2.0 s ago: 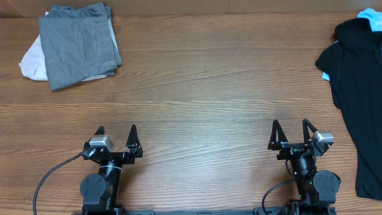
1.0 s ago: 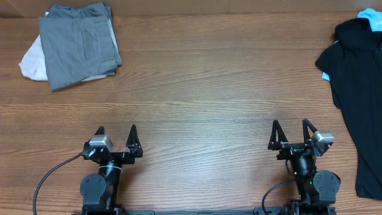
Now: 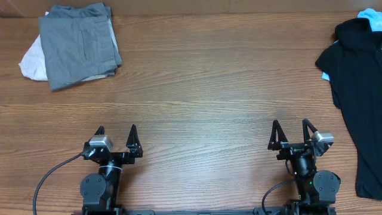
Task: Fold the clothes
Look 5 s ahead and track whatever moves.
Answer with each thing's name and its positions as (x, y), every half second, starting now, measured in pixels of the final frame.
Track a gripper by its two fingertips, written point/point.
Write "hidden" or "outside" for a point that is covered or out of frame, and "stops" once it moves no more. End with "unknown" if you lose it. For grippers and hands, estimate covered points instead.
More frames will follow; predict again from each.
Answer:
robot's right gripper: (275, 122)/(303, 120) (255, 135)/(274, 125) (259, 139)/(279, 119) (299, 52)/(334, 56) (294, 53)/(325, 57) (311, 61)/(340, 66) (307, 52)/(335, 55) (304, 59)/(328, 61) (309, 59)/(326, 62) (318, 60)/(318, 60) (328, 44)/(328, 44)

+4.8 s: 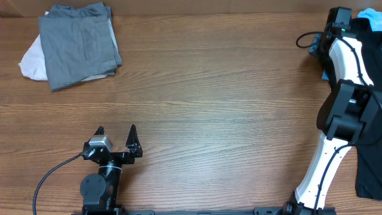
black T-shirt: (365, 98) (357, 94) (292, 86) (259, 89) (226, 92) (207, 93) stops
robot's left gripper: (103, 128)/(132, 125) (103, 128)/(132, 125) (103, 128)/(132, 125) (103, 128)/(132, 125) (103, 128)/(132, 125) (103, 128)/(132, 125) (113, 122)/(143, 127) (105, 103)/(138, 103) (91, 119)/(119, 103) (101, 121)/(120, 110) (110, 123)/(123, 116)
robot's right gripper: (324, 52)/(324, 52) (329, 15)/(329, 15) (216, 19)/(216, 19) (129, 73)/(147, 66) (187, 42)/(219, 40) (216, 51)/(250, 53) (253, 44)/(288, 54) (304, 65)/(342, 76) (290, 88)/(327, 99) (268, 111)/(301, 124) (259, 122)/(288, 139)

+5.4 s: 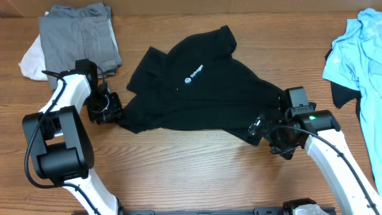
black T-shirt: (207, 93) (207, 93) (207, 93) (207, 94) (208, 94) (205, 92) (200, 87) (176, 141) (224, 182) (196, 106) (189, 83)
robot's left gripper: (113, 122)/(123, 117) (113, 122)/(123, 117) (113, 122)/(123, 116) (113, 121)/(124, 116) (114, 121)/(123, 116) (118, 123)/(118, 123) (100, 100)/(100, 100) (61, 127)/(61, 127) (31, 138)/(31, 138) (76, 23)/(76, 23) (124, 44)/(147, 31)
robot's right gripper: (249, 131)/(273, 148) (245, 135)/(267, 150) (248, 134)/(265, 146) (252, 138)/(261, 144) (257, 140)/(258, 141) (265, 137)/(265, 137) (286, 115)/(286, 115) (345, 108)/(345, 108) (381, 99)/(381, 99) (292, 26)/(292, 26) (275, 31)/(299, 48)

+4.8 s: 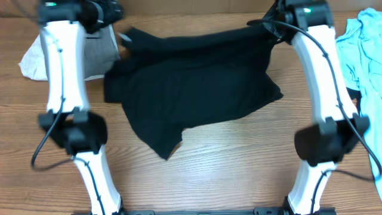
robot's left gripper: (109, 24)/(129, 13) (123, 60)/(145, 48) (117, 64)/(137, 56) (96, 102)/(130, 91) (138, 140)/(165, 136) (158, 152)/(183, 152) (160, 147)/(174, 148) (165, 146)/(168, 147) (165, 147)/(168, 147) (165, 147)/(168, 147) (163, 152)/(163, 152)
robot's right gripper: (276, 26)/(282, 30) (286, 49)/(312, 65) (283, 66)/(311, 80) (299, 56)/(332, 75) (281, 76)/(308, 90) (282, 75)/(308, 89) (280, 77)/(301, 89) (272, 83)/(289, 94) (266, 97)/(283, 107) (267, 95)/(281, 105) (279, 109)/(279, 109)

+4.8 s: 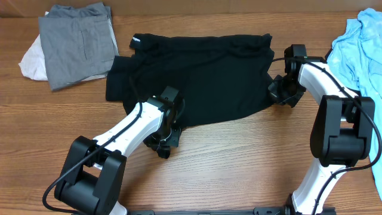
black T-shirt: (188, 84) (200, 91) (209, 104) (211, 121) (213, 125) stops
robot's left gripper: (166, 148)/(166, 148) (164, 156)/(164, 156) (173, 175)/(173, 175) (153, 189)/(156, 190) (146, 184)/(164, 186) (148, 103)/(175, 100) (165, 86)/(188, 80) (176, 80)/(194, 72) (170, 81)/(188, 74) (172, 82)/(189, 76) (176, 83)/(186, 80)
robot's right gripper: (275, 102)/(276, 102) (292, 118)/(292, 118) (301, 140)/(301, 140) (305, 152)/(306, 154) (294, 127)/(314, 153) (282, 79)/(305, 98) (274, 79)/(297, 96) (274, 80)/(297, 97) (274, 76)/(297, 93) (274, 74)/(297, 91) (280, 66)/(298, 79)

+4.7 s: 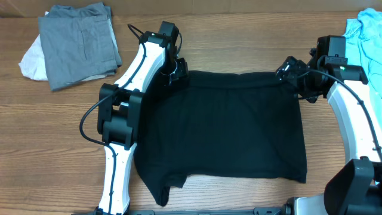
black T-shirt: (214, 126) (214, 126) (214, 126) (214, 126) (214, 126) (213, 118) (213, 105) stops
robot's left gripper: (174, 84)/(187, 80) (175, 84)/(186, 81) (176, 84)/(186, 81) (176, 84)/(186, 81) (178, 83)/(183, 82) (181, 58)/(181, 58) (174, 29)/(189, 28) (157, 56)/(184, 53) (150, 81)/(176, 79) (143, 78)/(174, 75) (153, 122)/(173, 123)
robot's right gripper: (276, 73)/(298, 89) (284, 68)/(301, 80) (279, 65)/(295, 77) (280, 66)/(296, 76) (284, 70)/(287, 72) (294, 56)/(294, 56) (294, 51)/(296, 52) (288, 52)/(312, 67) (295, 65)/(322, 83) (297, 80)/(326, 101) (280, 106)/(300, 121)

